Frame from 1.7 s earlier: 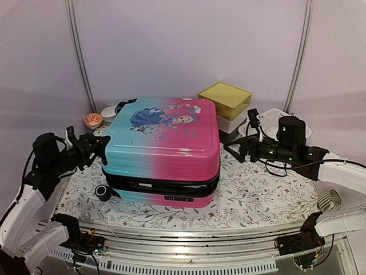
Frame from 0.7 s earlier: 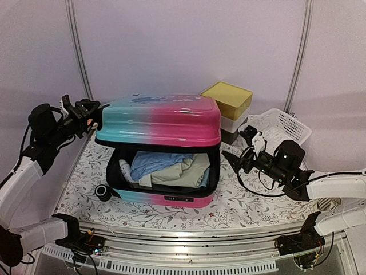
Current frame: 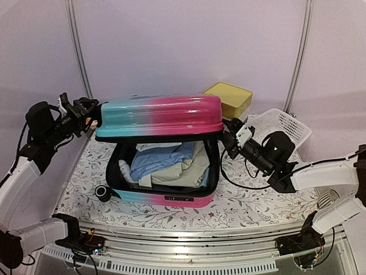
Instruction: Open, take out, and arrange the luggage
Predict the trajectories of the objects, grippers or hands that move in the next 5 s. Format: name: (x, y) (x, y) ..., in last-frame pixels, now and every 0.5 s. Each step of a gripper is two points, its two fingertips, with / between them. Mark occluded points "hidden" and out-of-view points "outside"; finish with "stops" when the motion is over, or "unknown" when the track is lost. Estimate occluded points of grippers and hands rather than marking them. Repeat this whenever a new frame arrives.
pink and teal suitcase: (160, 148) (160, 145) (160, 140) (158, 134) (158, 130) (157, 127) (157, 127) (157, 127) (154, 128) (144, 126) (135, 123)
robot's left gripper: (96, 112)/(97, 101) (63, 103)/(74, 94) (75, 107)/(89, 109) (111, 102)/(129, 120) (120, 91)/(136, 106) (120, 80)/(121, 80) (121, 75)/(122, 75) (123, 75)/(123, 75) (120, 77)/(120, 78) (103, 71)/(103, 72) (108, 56)/(109, 56)
robot's right gripper: (213, 130)/(221, 122) (210, 111)/(218, 104) (206, 98)/(214, 93) (201, 86)/(210, 82) (202, 86)/(210, 83) (212, 103)/(224, 100) (218, 146)/(230, 148) (212, 170)/(217, 172) (210, 168)/(211, 168) (199, 169)/(200, 169) (182, 173)/(184, 173)

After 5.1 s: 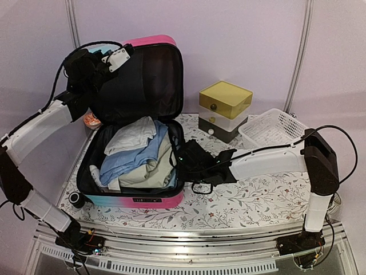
robot's left gripper: (111, 53)/(111, 53) (112, 49)/(112, 50) (115, 45)/(115, 46) (120, 36)/(129, 45) (118, 44)/(136, 58) (118, 63)/(144, 72) (125, 147)/(143, 151) (138, 206)/(138, 206) (133, 212)/(133, 212) (131, 199)/(131, 199) (129, 197)/(130, 197)
robot's right gripper: (178, 172)/(181, 173) (169, 173)/(180, 173) (170, 185)/(184, 178) (166, 198)/(177, 187) (166, 199)/(177, 188) (167, 195)/(178, 184) (171, 183)/(183, 173) (175, 182)/(188, 173) (178, 180)/(191, 172) (180, 177)/(192, 170) (182, 175)/(194, 168)

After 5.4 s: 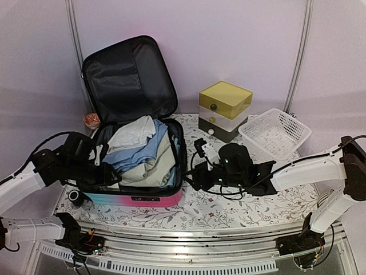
robot's left gripper: (115, 181)/(121, 179) (98, 177)/(105, 172) (101, 202)/(110, 185) (114, 207)/(119, 184) (123, 201)/(125, 179) (123, 199)/(126, 182) (121, 200)/(126, 186) (119, 197)/(125, 184) (115, 196)/(124, 180) (89, 174)/(102, 159) (72, 110)/(87, 101)
robot's right gripper: (182, 175)/(195, 168) (183, 175)/(196, 168) (182, 173)/(195, 166) (182, 173)/(195, 166) (183, 173)/(196, 166) (185, 173)/(197, 166) (185, 174)/(197, 167) (175, 167)/(186, 165) (170, 155)/(180, 156) stops

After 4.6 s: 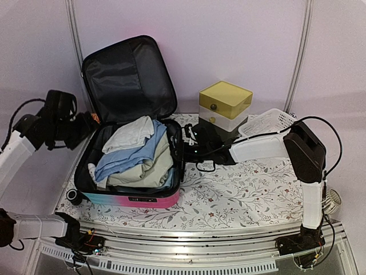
pink and teal suitcase: (129, 124) (129, 124) (129, 124) (129, 124) (131, 122) (136, 118) (136, 115) (135, 114) (134, 114) (132, 114) (130, 113)
robot's left gripper: (83, 139)/(98, 126) (74, 109)/(87, 100) (84, 101)/(95, 96) (93, 104)/(99, 100) (97, 96)/(98, 96) (99, 76)/(100, 76) (102, 75)/(102, 75) (99, 76)/(99, 76) (95, 77)/(96, 77) (89, 82)/(90, 82) (89, 82)/(90, 82)
robot's right gripper: (172, 153)/(182, 155) (172, 154)/(181, 155) (171, 154)/(181, 156) (171, 154)/(181, 156) (170, 155)/(180, 157) (179, 152)/(181, 153) (180, 146)/(181, 147) (175, 140)/(190, 143) (147, 171)/(159, 157) (131, 197)/(131, 196) (121, 186)/(121, 185)

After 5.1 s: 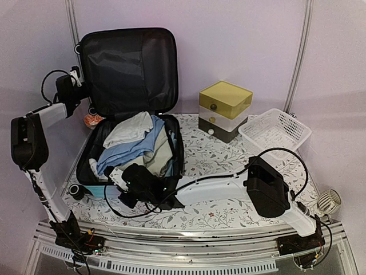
robot's left gripper: (88, 84)/(90, 83) (74, 76)/(88, 67) (69, 91)/(83, 79) (93, 119)/(109, 110) (93, 136)/(108, 128) (74, 143)/(87, 132) (75, 143)/(88, 133) (71, 154)/(83, 138) (77, 148)/(89, 135) (89, 146)/(97, 139) (92, 143)/(100, 139)
robot's right gripper: (121, 186)/(121, 185) (122, 193)/(127, 185) (124, 172)/(130, 163) (143, 177)/(162, 160) (157, 169)/(180, 156) (171, 163)/(195, 150) (187, 152)/(210, 142) (211, 137)/(232, 134) (221, 139)/(242, 138) stops

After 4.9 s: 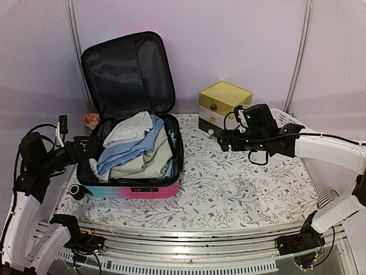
robot's left gripper: (91, 142)/(99, 138) (106, 144)/(113, 142) (116, 146)/(124, 145) (118, 144)/(128, 144) (119, 143)/(128, 145) (121, 144)/(130, 145) (121, 143)/(129, 145) (123, 143)/(132, 144) (125, 143)/(134, 144) (122, 142)/(133, 143) (122, 142)/(133, 143)
robot's right gripper: (219, 140)/(241, 139) (223, 133)/(242, 135) (222, 135)/(239, 137) (221, 131)/(238, 133) (224, 128)/(241, 131) (235, 124)/(255, 130) (248, 123)/(267, 130) (254, 122)/(271, 130) (237, 115)/(253, 120) (238, 126)/(256, 129) (241, 149)/(259, 149)

